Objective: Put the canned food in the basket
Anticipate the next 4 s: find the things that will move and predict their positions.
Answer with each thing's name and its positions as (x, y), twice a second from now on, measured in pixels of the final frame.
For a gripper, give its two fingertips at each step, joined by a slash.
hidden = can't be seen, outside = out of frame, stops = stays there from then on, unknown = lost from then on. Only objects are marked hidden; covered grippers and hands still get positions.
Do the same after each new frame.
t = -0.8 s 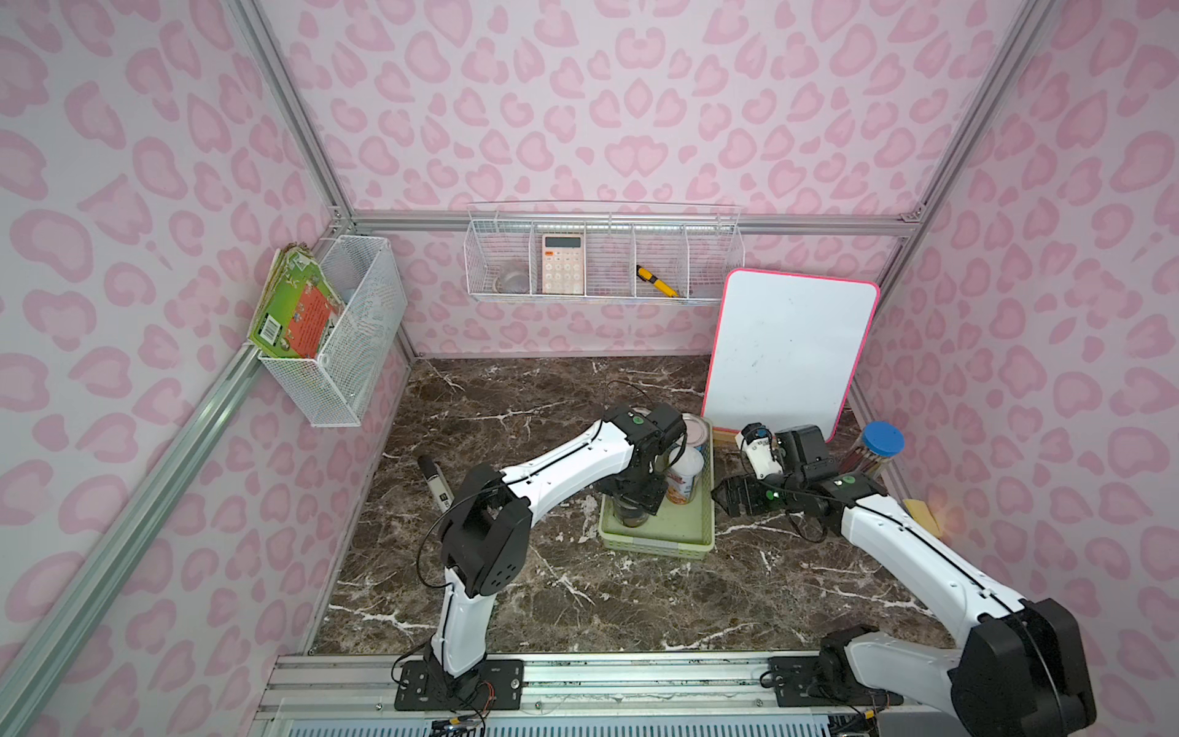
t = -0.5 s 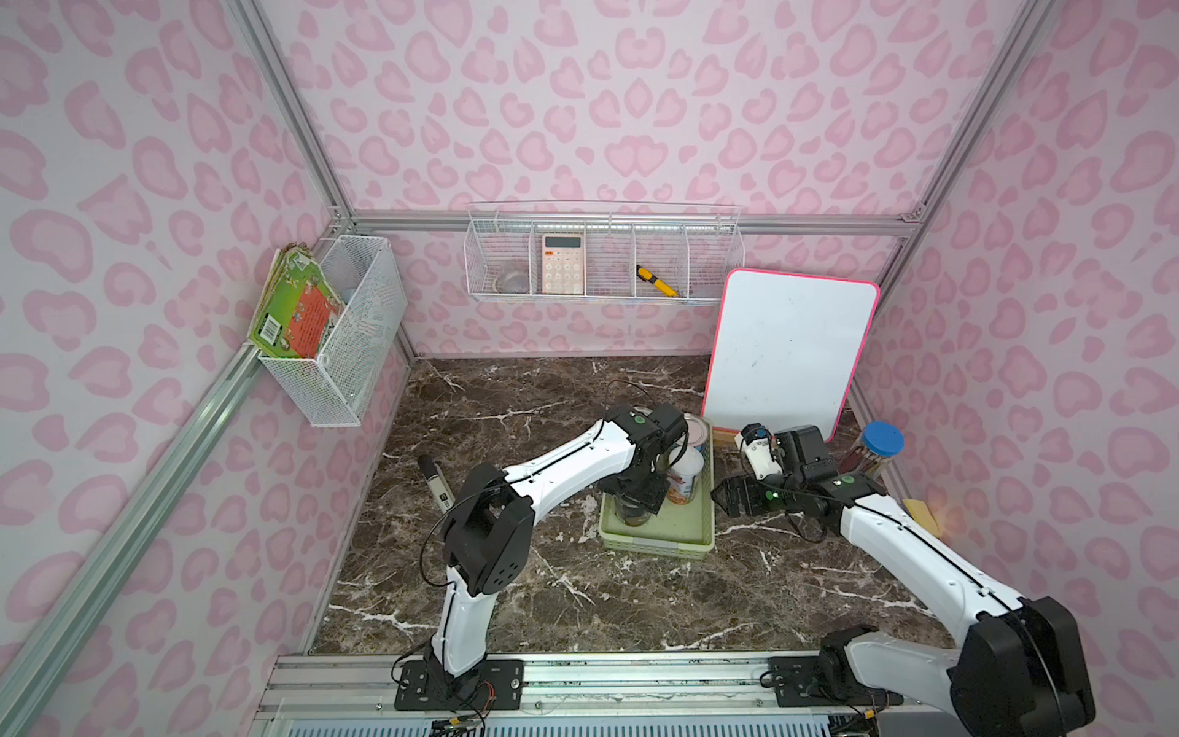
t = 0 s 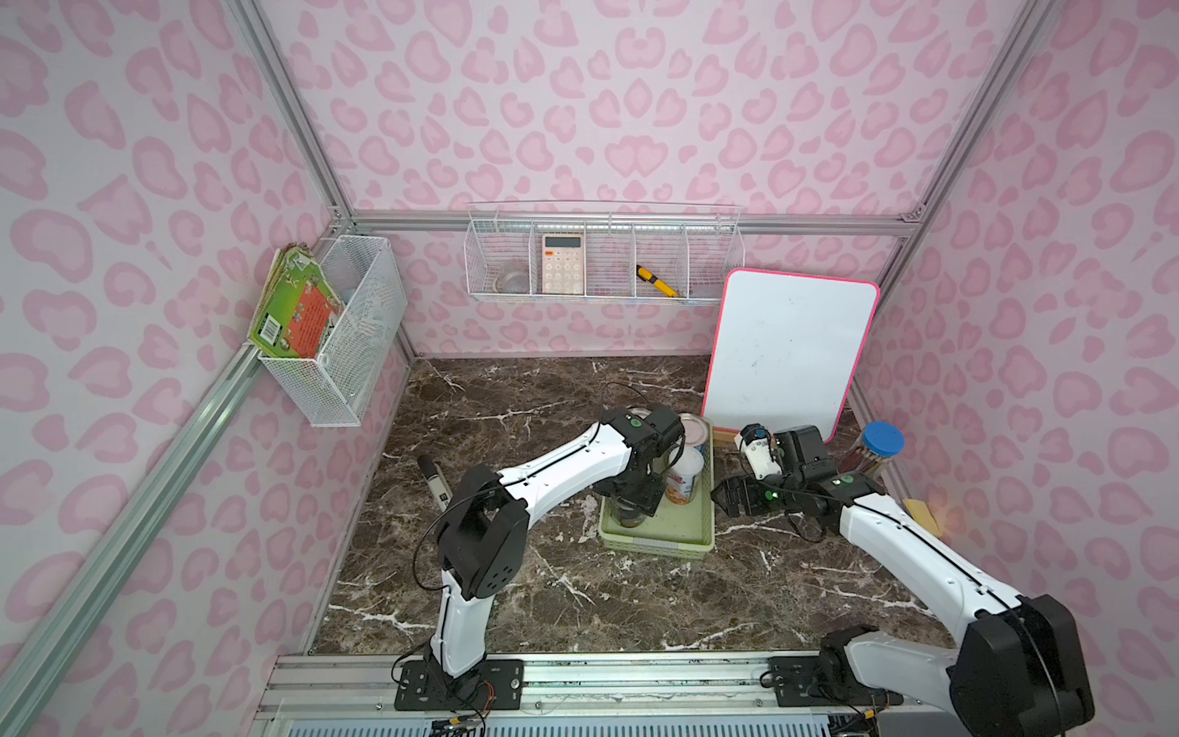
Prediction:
left gripper: (610, 501)/(650, 512) (606, 503)/(648, 518) (538, 485)/(573, 486) (426, 479)/(499, 474) (446, 479)/(510, 474) (446, 482)/(512, 479) (446, 483)/(514, 479) (434, 476)/(506, 471) (424, 462)/(494, 455)
right gripper: (713, 490)/(718, 505) (713, 490)/(718, 505) (753, 444)/(757, 466) (799, 474)/(879, 483) (799, 470)/(872, 481) (796, 466)/(866, 477) (796, 466)/(866, 477) (795, 464)/(866, 475) (794, 455)/(868, 466)

